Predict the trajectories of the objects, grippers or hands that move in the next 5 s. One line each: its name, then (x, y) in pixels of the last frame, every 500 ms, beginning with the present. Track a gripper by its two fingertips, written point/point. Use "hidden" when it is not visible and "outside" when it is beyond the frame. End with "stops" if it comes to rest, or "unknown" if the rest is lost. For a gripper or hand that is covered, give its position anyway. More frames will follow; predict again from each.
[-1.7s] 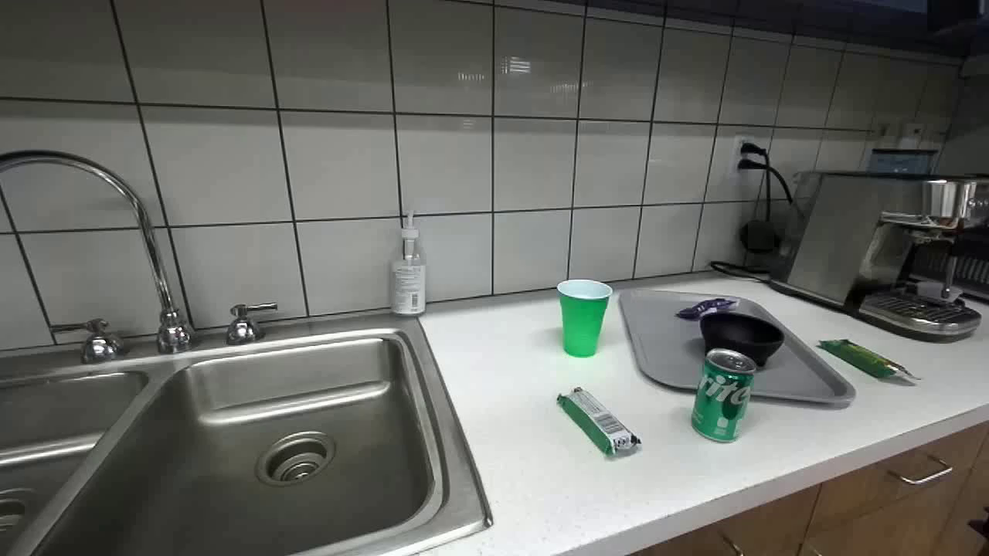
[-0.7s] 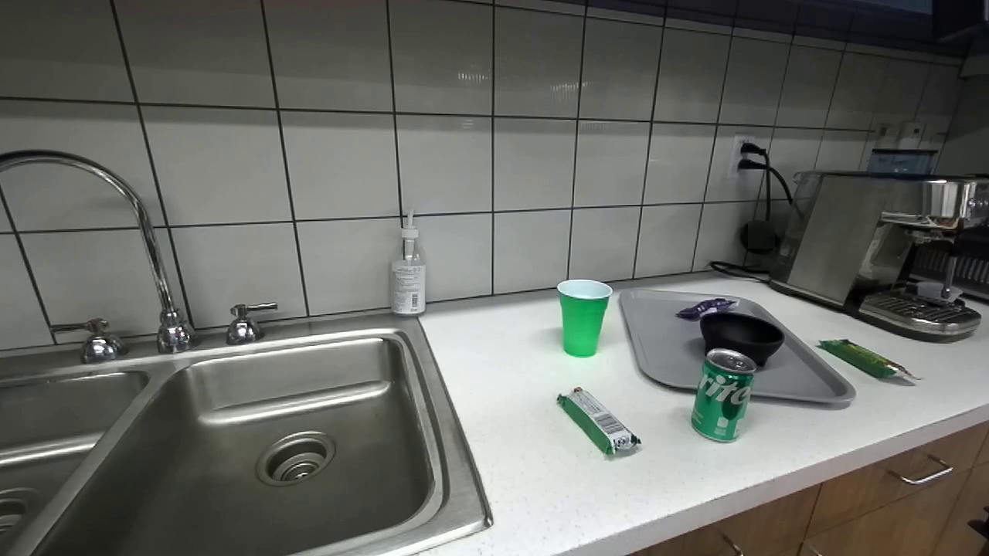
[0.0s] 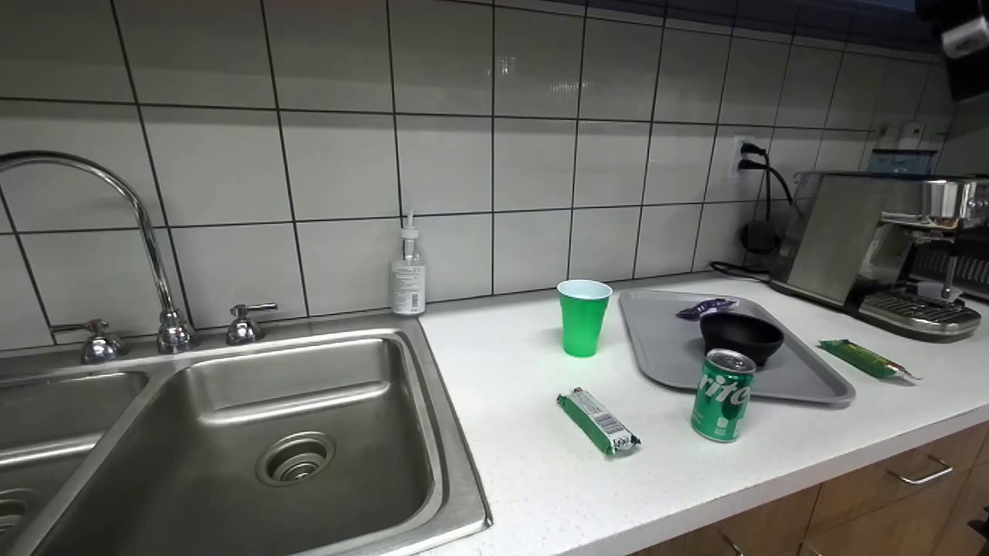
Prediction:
gripper: outside/(984, 97) (936, 181)/(895, 170) (875, 221)/(826, 218) (851, 254)/(799, 254) (847, 280)/(794, 282) (845, 300)/(789, 299) (839, 304)/(785, 303) (839, 304)/(785, 302) (839, 305)/(785, 303) (828, 328)/(774, 327) (814, 338)/(765, 337)

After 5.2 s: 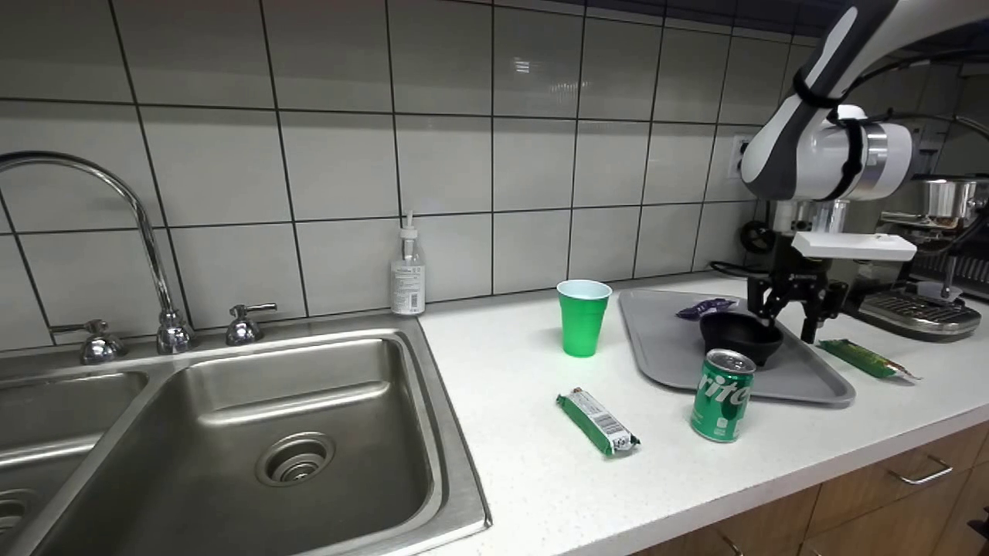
black bowl: (742, 338) (752, 341) (752, 340) (759, 330) (783, 300) (810, 286) (824, 292) (828, 306) stops
gripper: (806, 341)/(769, 341) (792, 344)/(785, 344) (787, 340)/(783, 340) (794, 328)/(790, 328) (821, 300)/(816, 299) (851, 287)/(846, 286) (867, 298)/(861, 297) (869, 308)/(864, 307) (877, 309)/(841, 302) (855, 299)/(800, 291) (837, 298)/(783, 291)

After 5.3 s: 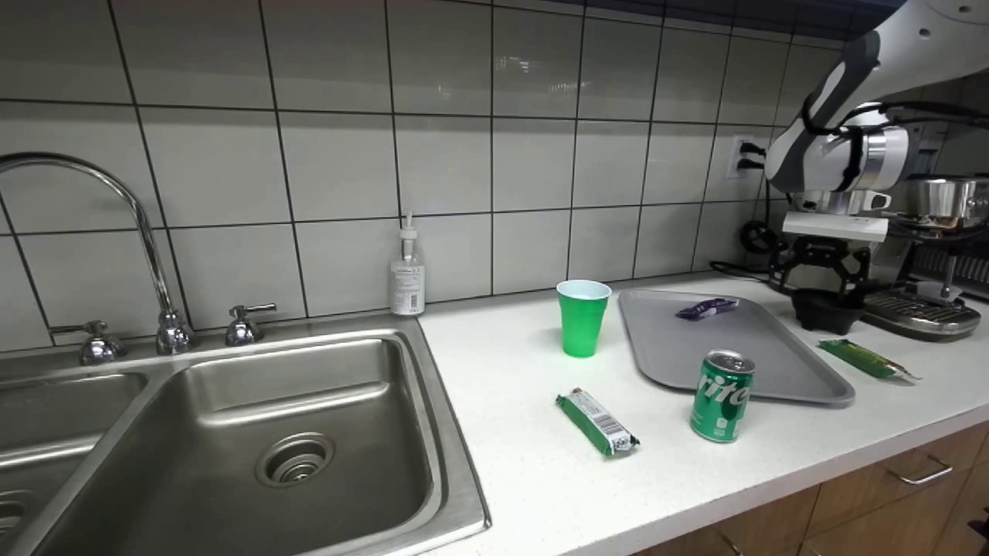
purple snack bar: (706, 309) (706, 309) (706, 309) (706, 309) (706, 309) (706, 309) (706, 309) (709, 310) (710, 310) (701, 305) (681, 298)
gripper: (839, 299)/(785, 291) (823, 303)/(771, 293) (797, 305)/(748, 292) (779, 308)/(734, 294) (761, 310)/(718, 296) (745, 314)/(704, 301) (738, 316)/(700, 304) (724, 315)/(709, 310) (720, 312)/(714, 310) (714, 307)/(707, 305) (692, 300)/(685, 298)

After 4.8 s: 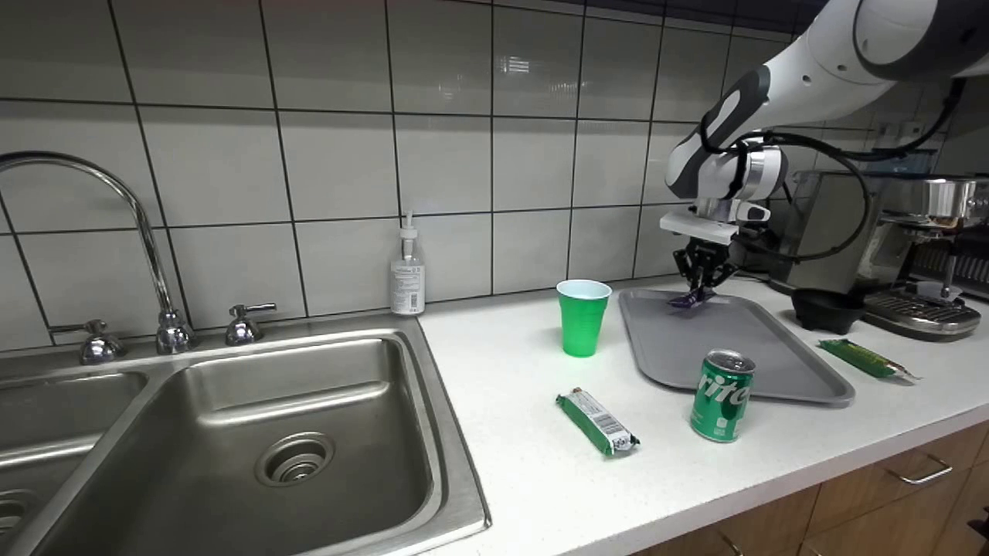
purple snack bar: (691, 298) (669, 298) (650, 300) (635, 300) (623, 305) (614, 315) stops
gripper: (701, 302)/(695, 300) (677, 302)/(670, 300) (659, 306)/(652, 304) (644, 302)/(638, 300) (631, 307)/(624, 305) (619, 315)/(613, 312) (625, 318)/(607, 310) (643, 315)/(603, 298) (666, 306)/(622, 291) (680, 295)/(634, 280) (684, 293)/(636, 276)

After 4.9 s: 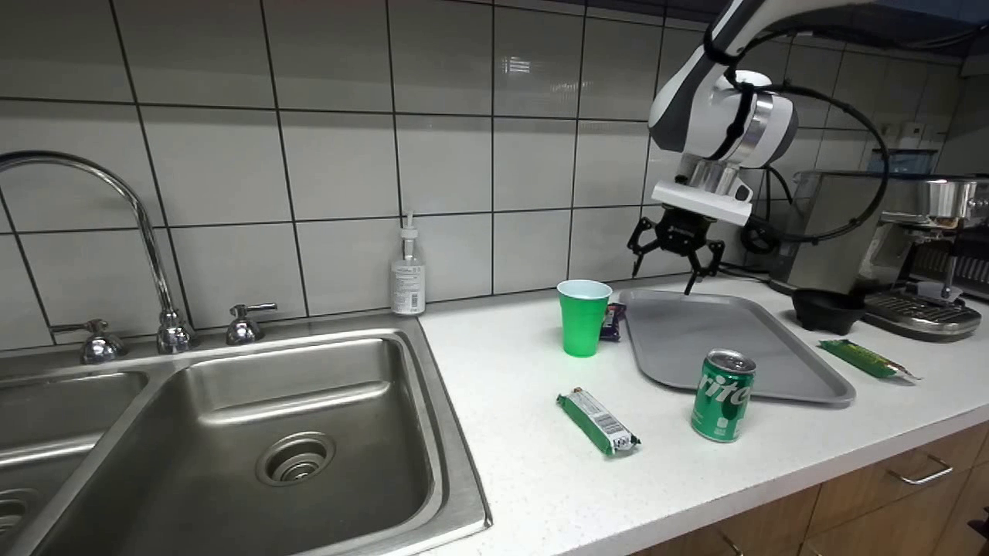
gripper: (685, 293)/(637, 277) (674, 291)/(625, 272) (674, 294)/(626, 275) (674, 294)/(625, 276) (669, 288)/(621, 270) (656, 288)/(608, 273) (643, 293)/(596, 281) (637, 304)/(591, 293) (620, 311)/(595, 305) (604, 309)/(603, 309) (597, 295)/(596, 295)

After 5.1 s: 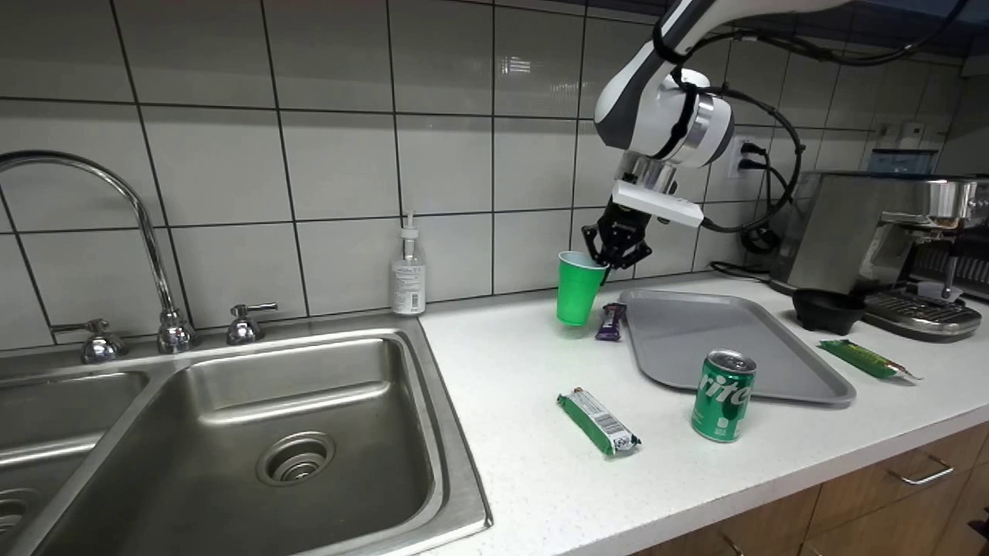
green plastic cup: (579, 287) (610, 256) (643, 252) (658, 261) (663, 273) (662, 282) stops
gripper: (599, 285)/(598, 284) (628, 255)/(627, 255) (663, 250)/(662, 249) (680, 258)/(679, 258) (683, 269)/(682, 269) (682, 279)/(680, 279) (682, 282)/(681, 282) (693, 282)/(676, 279) (709, 278)/(668, 271) (712, 263)/(667, 257) (716, 249)/(671, 242)

